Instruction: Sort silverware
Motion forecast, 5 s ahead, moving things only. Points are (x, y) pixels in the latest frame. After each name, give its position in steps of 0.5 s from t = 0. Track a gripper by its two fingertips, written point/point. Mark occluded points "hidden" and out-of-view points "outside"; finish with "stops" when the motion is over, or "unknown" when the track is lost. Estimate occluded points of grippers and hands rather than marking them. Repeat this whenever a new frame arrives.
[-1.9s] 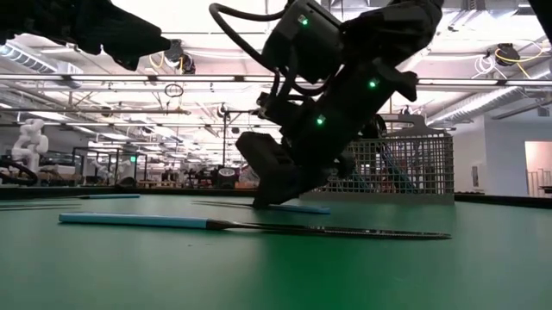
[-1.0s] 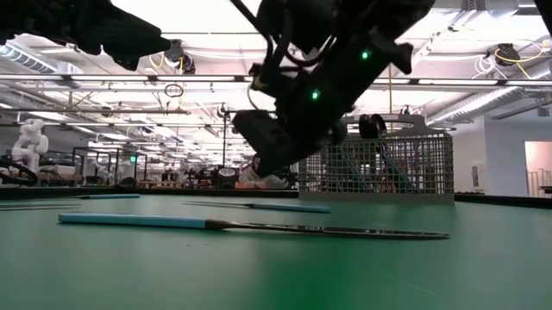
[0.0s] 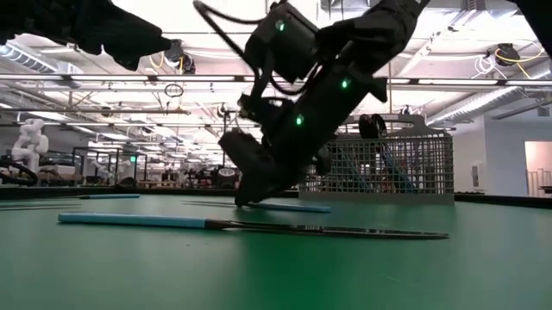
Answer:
robot's left gripper: (170, 45)/(161, 35) (170, 46)/(160, 36) (171, 45)/(161, 35) (170, 46)/(161, 37) (189, 149)/(189, 147) (201, 179)/(202, 178) (221, 190)/(220, 190) (227, 185)/(224, 185) (241, 181)/(235, 182) (250, 198)/(241, 204) (236, 198)/(221, 210)
robot's right gripper: (239, 203)/(252, 201) (251, 225)/(252, 225) (249, 197)/(250, 197) (248, 175)/(248, 175) (285, 181)/(285, 181) (293, 191)/(293, 191) (323, 200)/(323, 200) (331, 215)/(331, 215) (348, 233)/(348, 233) stops

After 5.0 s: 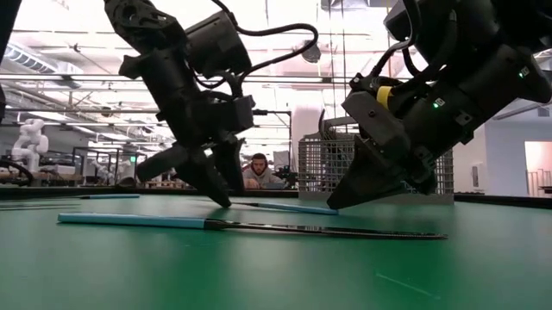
blue-handled knife: (266, 206) (266, 206) (255, 207) (250, 208) (249, 208) (250, 208) (256, 206) (263, 195) (267, 171) (259, 182) (254, 194)
robot's left gripper: (236, 198)/(221, 210) (195, 180)/(190, 177) (170, 202)/(180, 186) (152, 206)/(164, 188) (148, 208)/(161, 190) (148, 216)/(163, 199) (171, 208)/(185, 190) (191, 176)/(198, 155) (206, 132)/(208, 106) (187, 151)/(191, 126) (171, 166)/(178, 141)

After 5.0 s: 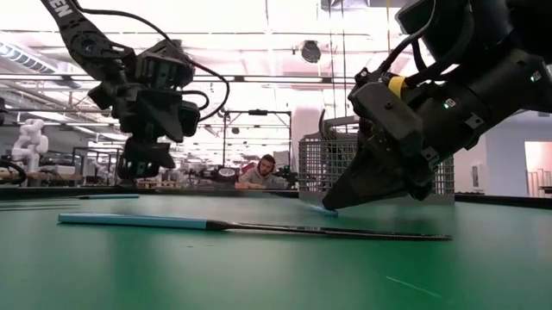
blue-handled knife: (254, 194) (244, 205) (241, 209) (241, 209) (243, 207) (244, 204) (244, 200) (244, 195) (244, 188) (244, 187) (248, 184)
robot's left gripper: (171, 166)/(178, 141) (141, 205)/(149, 186) (119, 206)/(129, 187) (128, 208)/(139, 188) (136, 211)/(149, 190) (142, 184)/(153, 157) (137, 183)/(146, 154) (145, 177)/(150, 149) (145, 159)/(145, 158) (148, 156)/(148, 156) (153, 154)/(153, 153)
robot's right gripper: (339, 229)/(339, 229) (340, 230)/(340, 230) (340, 230)/(340, 230) (339, 230)/(339, 230) (339, 230)/(339, 230) (339, 229)/(339, 229) (339, 229)/(339, 229) (339, 229)/(339, 229) (339, 229)/(339, 229) (327, 210)/(327, 210) (318, 189)/(323, 191)

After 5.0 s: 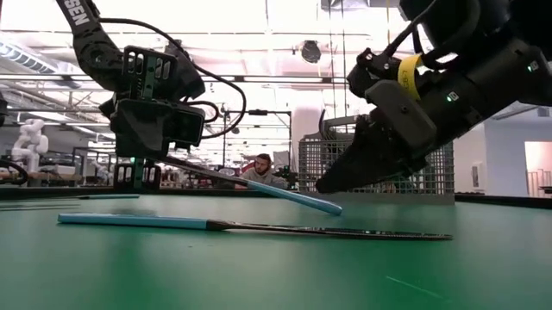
blue-handled knife: (248, 184) (251, 184) (252, 183) (254, 184) (280, 181) (337, 167) (392, 101) (398, 65) (410, 99) (419, 115) (433, 152)
robot's left gripper: (153, 154)/(153, 153) (157, 151)/(157, 151) (159, 149)/(159, 149) (161, 149)/(161, 149) (167, 156)/(170, 135) (187, 138)/(188, 114) (211, 102)/(206, 86) (194, 72)/(184, 56) (188, 58)/(175, 41) (184, 42)/(168, 24) (182, 34)/(165, 15)
robot's right gripper: (318, 189)/(323, 191) (265, 149)/(274, 147) (241, 184)/(249, 179) (248, 189)/(249, 189) (257, 192)/(258, 192) (319, 164)/(319, 164) (367, 73)/(367, 73) (393, 68)/(394, 68) (408, 101)/(409, 101) (411, 110)/(412, 110) (408, 116)/(415, 116)

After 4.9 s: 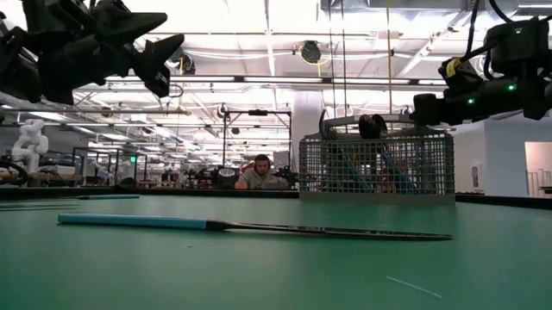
blue-handled knife: (87, 197) (87, 197) (87, 197) (87, 197) (87, 197) (87, 197) (87, 197) (87, 197) (89, 197) (101, 198) (122, 198)
robot's left gripper: (182, 36)/(165, 17) (180, 31)/(162, 12) (181, 36)/(163, 17) (191, 60)/(177, 42) (178, 90)/(164, 73) (102, 150)/(101, 147) (88, 168)/(96, 170) (84, 194)/(93, 197) (88, 197)/(94, 199) (90, 198)/(90, 198) (139, 178)/(139, 178)
robot's right gripper: (409, 116)/(415, 116) (402, 103)/(409, 103) (367, 77)/(371, 80) (327, 55)/(329, 63) (286, 59)/(287, 70) (208, 76)/(214, 87) (220, 108)/(220, 116) (232, 133)/(232, 139) (233, 134)/(233, 140) (233, 134)/(233, 140) (247, 147)/(246, 152)

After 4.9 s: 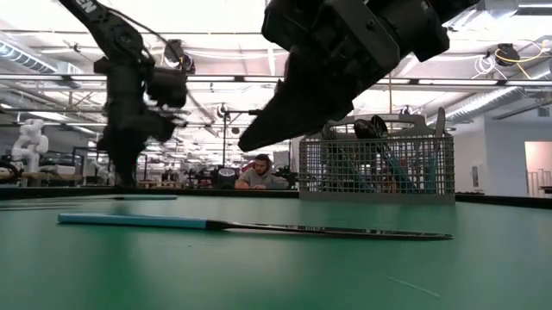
blue-handled knife: (122, 198) (122, 198) (122, 198) (122, 198) (125, 198) (145, 199) (209, 191) (235, 151) (235, 131) (231, 128) (229, 125)
robot's left gripper: (123, 185)/(123, 185) (133, 170)/(133, 170) (121, 179)/(123, 179) (119, 192)/(122, 194) (117, 205)/(117, 206) (141, 201)/(141, 201) (219, 193)/(220, 193) (247, 142)/(247, 139) (249, 132)/(250, 129) (242, 131)/(243, 127) (243, 127)/(243, 123)
robot's right gripper: (241, 140)/(241, 145) (252, 131)/(251, 136) (255, 133)/(254, 139) (258, 137)/(256, 142) (261, 141)/(259, 146) (298, 130)/(294, 135) (328, 115)/(326, 117) (326, 61)/(323, 66) (301, 69)/(297, 61) (273, 113)/(269, 99) (270, 136)/(267, 123)

